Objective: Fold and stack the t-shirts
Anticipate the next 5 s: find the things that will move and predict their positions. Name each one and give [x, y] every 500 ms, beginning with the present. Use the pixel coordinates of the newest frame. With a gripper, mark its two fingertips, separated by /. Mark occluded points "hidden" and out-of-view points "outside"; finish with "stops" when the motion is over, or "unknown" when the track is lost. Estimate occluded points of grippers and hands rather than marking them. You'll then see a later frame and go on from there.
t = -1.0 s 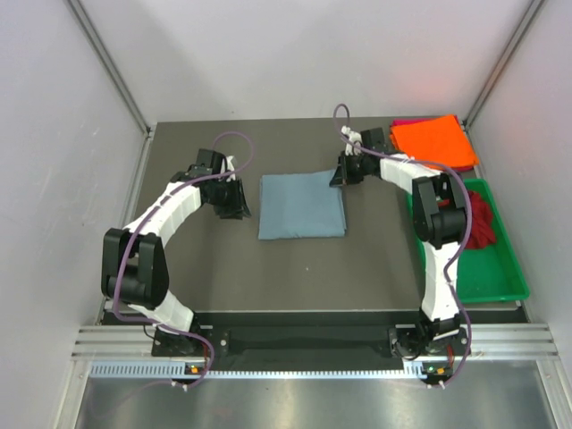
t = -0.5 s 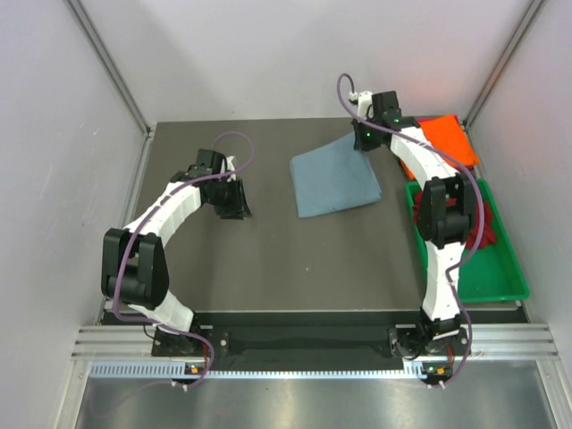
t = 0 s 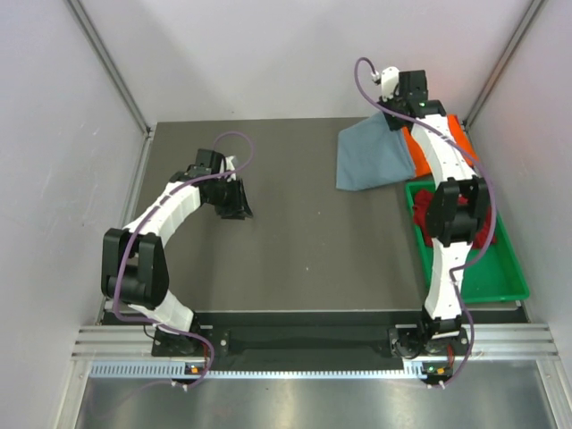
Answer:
folded blue t-shirt: [374, 156] [393, 153] [412, 148] [419, 143] [424, 139] [423, 143] stops
robot's left gripper: [245, 218]/[252, 216] [247, 220]/[253, 218] [249, 221]/[255, 219] [250, 221]/[256, 220] [248, 222]/[254, 220] [248, 222]/[254, 220] [249, 220]/[255, 218] [252, 206]/[257, 204] [240, 199]/[254, 198] [226, 199]/[248, 198] [227, 205]/[249, 203]
robot's right gripper: [391, 122]/[391, 122] [415, 117]/[415, 117] [434, 114]/[434, 114] [443, 110]/[443, 110] [454, 108]/[454, 108] [450, 112]/[451, 111] [461, 110]/[475, 107] [438, 124]/[450, 126] [391, 192]/[418, 198] [398, 204]/[426, 210] [409, 206]/[439, 215]

